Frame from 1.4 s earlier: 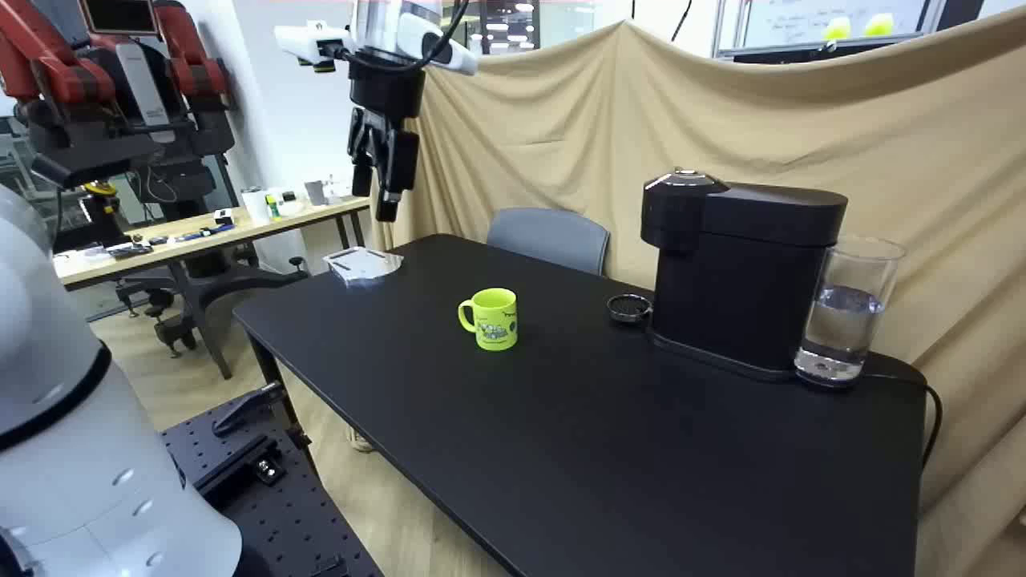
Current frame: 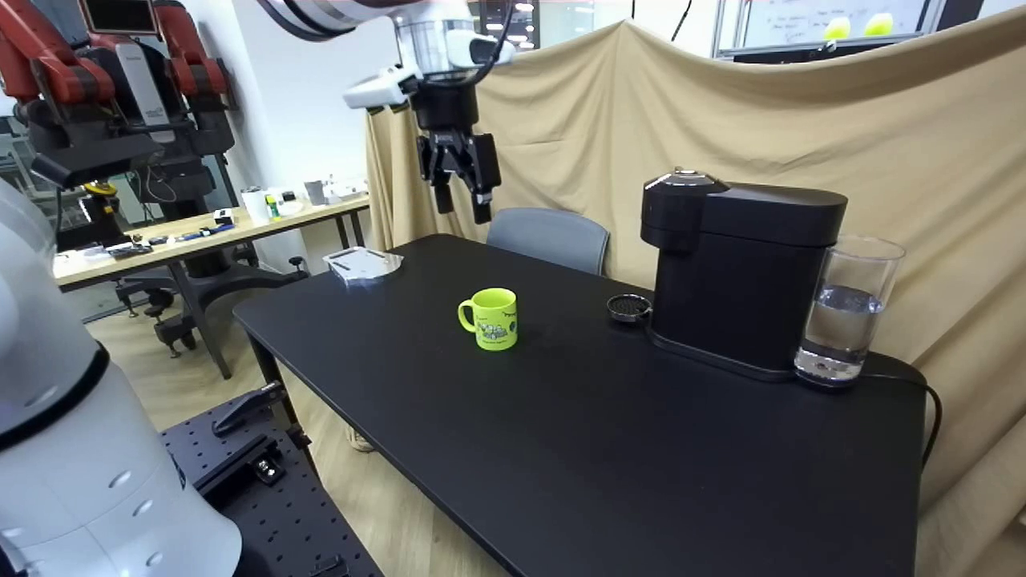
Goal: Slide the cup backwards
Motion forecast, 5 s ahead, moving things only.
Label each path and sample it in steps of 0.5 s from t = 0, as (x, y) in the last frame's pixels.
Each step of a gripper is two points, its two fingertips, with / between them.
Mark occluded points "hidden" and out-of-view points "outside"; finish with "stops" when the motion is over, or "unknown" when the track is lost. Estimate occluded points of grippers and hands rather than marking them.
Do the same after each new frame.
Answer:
lime green mug: (492, 319) (492, 319) (492, 319) (492, 319) (492, 319) (492, 319) (492, 319) (485, 319) (460, 327) (440, 335) (444, 339)
black two-finger gripper: (444, 212)/(483, 223) (467, 236)/(505, 246) (489, 260)/(527, 269) (492, 278)/(530, 287) (495, 297)/(533, 305) (501, 309)/(523, 316) (508, 312)/(514, 317) (501, 313)/(506, 317) (476, 321)/(481, 325) (456, 328)/(461, 333) (458, 332)/(468, 338)

